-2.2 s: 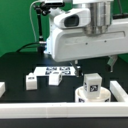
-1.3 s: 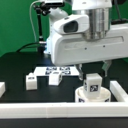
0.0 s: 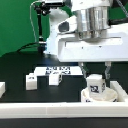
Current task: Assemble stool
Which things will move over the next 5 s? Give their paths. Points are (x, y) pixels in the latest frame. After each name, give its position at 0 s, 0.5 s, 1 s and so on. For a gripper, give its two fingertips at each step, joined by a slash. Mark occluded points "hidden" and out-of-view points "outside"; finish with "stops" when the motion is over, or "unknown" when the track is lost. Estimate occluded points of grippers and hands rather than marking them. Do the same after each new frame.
white stool leg with markers: (96, 87) (104, 87) (107, 88) (108, 87) stops
round white stool seat: (99, 97) (102, 97) stops
gripper: (90, 78)/(103, 79) (98, 78)/(109, 79) (105, 77)/(111, 80) (109, 77)/(110, 80) (111, 77)/(109, 81) (113, 69)/(112, 75) (109, 70)/(116, 75) (103, 70)/(123, 71) (100, 72)/(125, 70) (101, 73)/(127, 69) (101, 75)/(124, 69)

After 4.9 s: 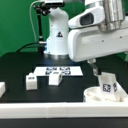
white stool leg with markers: (108, 87) (108, 87) (108, 87) (108, 87) (107, 87) (107, 87) (108, 88) (108, 88) (110, 88) (112, 88) (113, 88)
gripper: (100, 74)/(125, 69) (104, 78)/(120, 72) (104, 83)/(116, 77) (106, 82)/(114, 78) (104, 82)/(113, 79) (102, 81)/(114, 79) (101, 81)/(115, 80) (101, 80)/(114, 80) (103, 79)/(112, 81) (109, 78)/(111, 81) (110, 79)/(110, 82)

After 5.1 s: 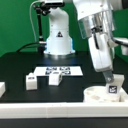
gripper: (111, 78)/(110, 82) (112, 74)/(115, 80) (108, 75)/(121, 78) (107, 75)/outside (103, 77)/outside (106, 78)/outside (109, 79)/(127, 73) (112, 83)/(119, 77) (111, 85)/(114, 79) (111, 83)/(114, 80) (107, 84)/(115, 80)

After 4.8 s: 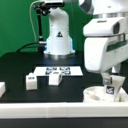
white stool leg with markers: (113, 89) (112, 89) (109, 90) (102, 90) (96, 89) stops
gripper: (109, 84)/(114, 80) (107, 83)/(116, 80) (103, 83)/(115, 82) (97, 83)/(111, 83) (93, 81)/(105, 83) (73, 72)/(97, 72) (71, 73)/(95, 73) (66, 76)/(88, 76) (53, 78)/(74, 79) (45, 77)/(65, 78) (41, 77)/(60, 78)

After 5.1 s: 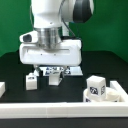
white stool leg with markers: (56, 78) (56, 78) (56, 78) (56, 78) (56, 78) (56, 78) (58, 75) (66, 62) (73, 57) (81, 56) (86, 61)
gripper: (42, 76)/(60, 77) (44, 74)/(62, 75) (44, 75)/(62, 75) (45, 76)/(63, 77) (46, 78)/(63, 79) (50, 78)/(60, 79) (52, 77)/(61, 77) (63, 57)/(74, 58) (65, 59)/(75, 59) (75, 55)/(87, 55) (81, 58)/(93, 57)

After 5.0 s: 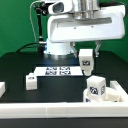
white stool leg with markers: (86, 61) (96, 62) (110, 68) (114, 70) (117, 73) (117, 76) (116, 78) (116, 80) (116, 81) (115, 82) (115, 82)
gripper: (81, 58)/(93, 57) (90, 58)/(103, 57) (102, 62)/(116, 61) (108, 63)/(121, 62) (111, 69)/(124, 68) (111, 70)/(123, 69) (110, 73)/(123, 72) (111, 76)/(123, 75) (110, 76)/(123, 75) (110, 76)/(123, 76) (107, 77)/(120, 76)

